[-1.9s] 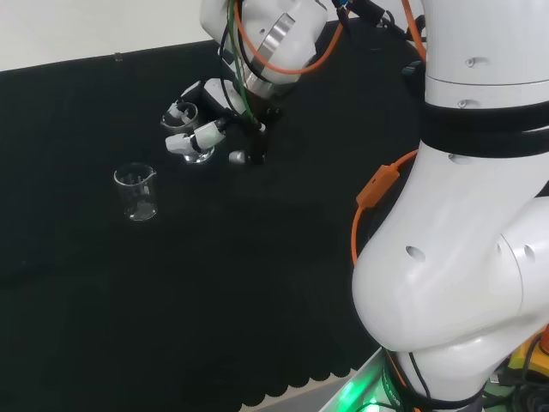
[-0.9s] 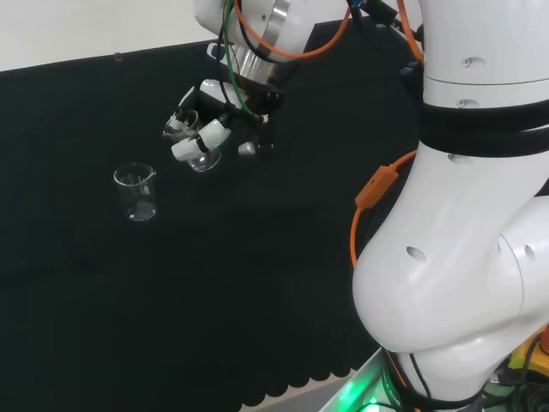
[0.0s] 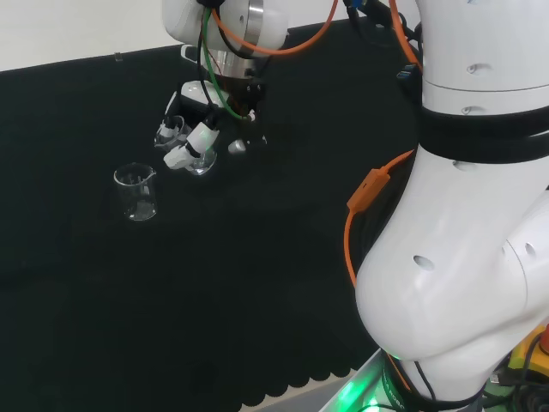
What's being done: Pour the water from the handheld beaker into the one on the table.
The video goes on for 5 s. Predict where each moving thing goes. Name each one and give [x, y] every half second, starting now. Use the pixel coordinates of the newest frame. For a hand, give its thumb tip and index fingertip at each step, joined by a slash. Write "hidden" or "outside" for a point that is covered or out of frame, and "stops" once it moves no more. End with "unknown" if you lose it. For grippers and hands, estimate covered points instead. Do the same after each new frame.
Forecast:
clear glass beaker: [184, 145] [179, 145] [174, 147] [171, 150] [171, 152] [170, 152] [168, 153] [166, 153] [166, 153] [162, 152] [157, 149]
black and white robot hand: [168, 161]/[164, 132] [163, 163]/[158, 135] [158, 167]/[153, 137] [156, 171]/[150, 141] [157, 174]/[150, 144] [158, 175]/[149, 145] [157, 177]/[146, 146] [154, 178]/[143, 147] [156, 179]/[143, 149] [152, 178]/[139, 149] [148, 176]/[134, 147]

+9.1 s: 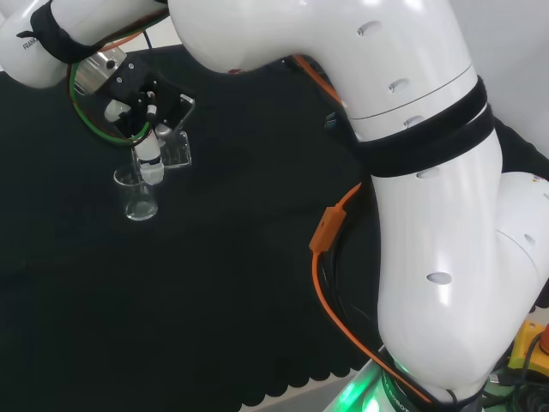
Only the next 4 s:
clear glass beaker: [162, 151] [158, 149] [155, 148] [151, 146] stops
black and white robot hand: [154, 180]/[140, 151] [150, 179]/[136, 150] [147, 178]/[133, 149] [143, 177]/[130, 148] [145, 176]/[131, 148] [147, 176]/[133, 147] [148, 175]/[133, 147] [146, 174]/[132, 146] [144, 173]/[131, 144]

